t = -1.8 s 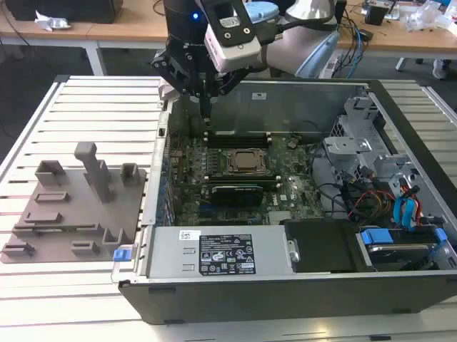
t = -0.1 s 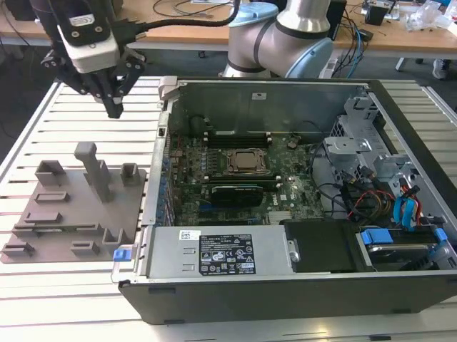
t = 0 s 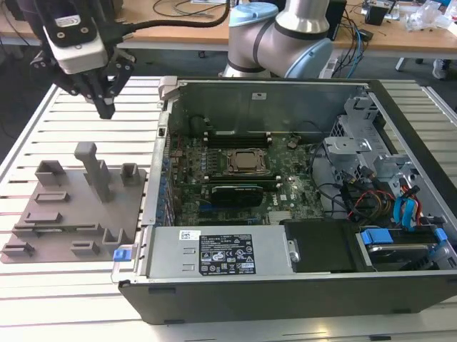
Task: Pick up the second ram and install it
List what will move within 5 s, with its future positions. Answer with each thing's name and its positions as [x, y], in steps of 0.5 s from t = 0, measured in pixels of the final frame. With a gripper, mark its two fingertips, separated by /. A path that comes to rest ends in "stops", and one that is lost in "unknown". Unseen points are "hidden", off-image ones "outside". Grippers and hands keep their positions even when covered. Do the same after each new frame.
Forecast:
black robot gripper: [104, 118]/[109, 118] [83, 128]/[88, 128] [60, 136]/[65, 136] [35, 143]/[41, 143] [25, 153]/[30, 153] [14, 169]/[19, 169] stops

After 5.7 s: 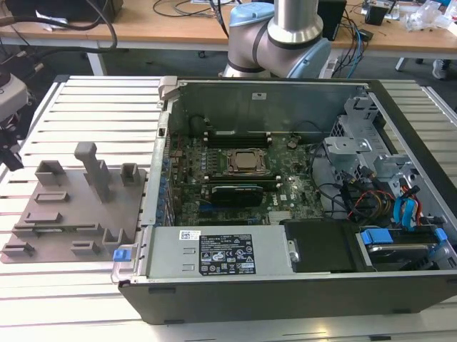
black robot gripper: [14, 170]/[19, 167] [14, 170]/[19, 167] [14, 170]/[19, 167] [14, 170]/[19, 166] [13, 170]/[18, 166] [13, 170]/[18, 166] [12, 171]/[17, 165] [10, 174]/[18, 163] [12, 178]/[20, 165] [15, 181]/[24, 168] [19, 185]/[28, 172]

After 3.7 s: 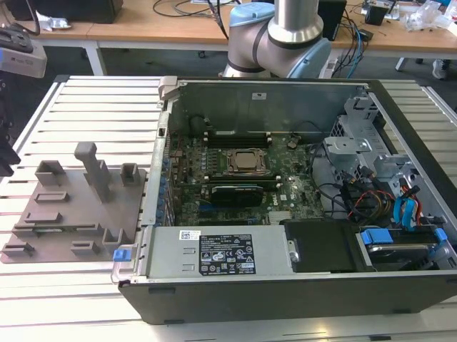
black robot gripper: [9, 175]/[18, 162] [13, 179]/[22, 166] [17, 183]/[25, 170] [21, 187]/[29, 173] [24, 190]/[33, 177] [27, 194]/[36, 180] [30, 197]/[38, 183] [33, 199]/[41, 186] [35, 202]/[43, 189] [37, 205]/[45, 191] [40, 208]/[47, 195]

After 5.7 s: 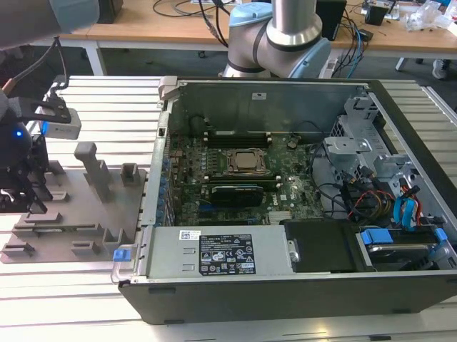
green RAM stick: [57, 229] [57, 229] [57, 229] [57, 229] [57, 229] [57, 229] [56, 229] [56, 229] [54, 225] [47, 215] [41, 207]
black robot gripper: [44, 213]/[51, 199] [48, 219]/[54, 207] [53, 225]/[58, 213] [59, 231]/[62, 219] [59, 230]/[62, 221] [60, 230]/[63, 223] [61, 230]/[63, 225] [61, 229]/[63, 226] [58, 226]/[60, 222] [52, 216]/[54, 212] [45, 208]/[48, 204]

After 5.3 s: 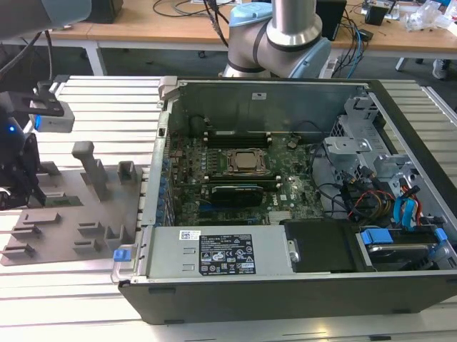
green RAM stick: [37, 202] [26, 187] [14, 173] [3, 158] [0, 143] [0, 140] [15, 139] [41, 140] [73, 140] [105, 140] [134, 140]
black robot gripper: [41, 203]/[44, 199] [29, 189]/[32, 185] [17, 174]/[19, 170] [5, 160]/[7, 155] outside outside outside [45, 141]/[47, 137] [77, 141]/[79, 137] [109, 141]/[110, 137] [139, 142]/[140, 138]

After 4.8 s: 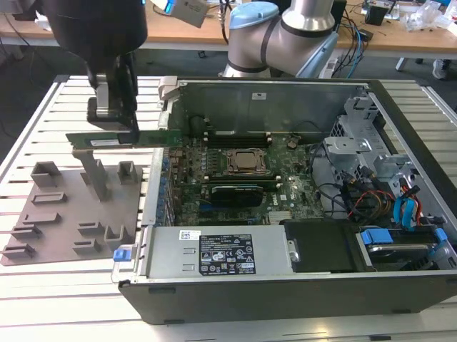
green RAM stick: [124, 140] [150, 141] [175, 143] [199, 144] [215, 145] [230, 147] [246, 148] [256, 149] [258, 150] [260, 151] [260, 159]
black robot gripper: [129, 141]/[129, 137] [155, 143]/[155, 139] [181, 145]/[181, 140] [205, 146]/[205, 142] [221, 148]/[220, 143] [236, 149]/[236, 145] [252, 150]/[252, 146] [263, 151]/[262, 147] [264, 152]/[264, 148] [266, 153]/[265, 149] [266, 160]/[265, 156]

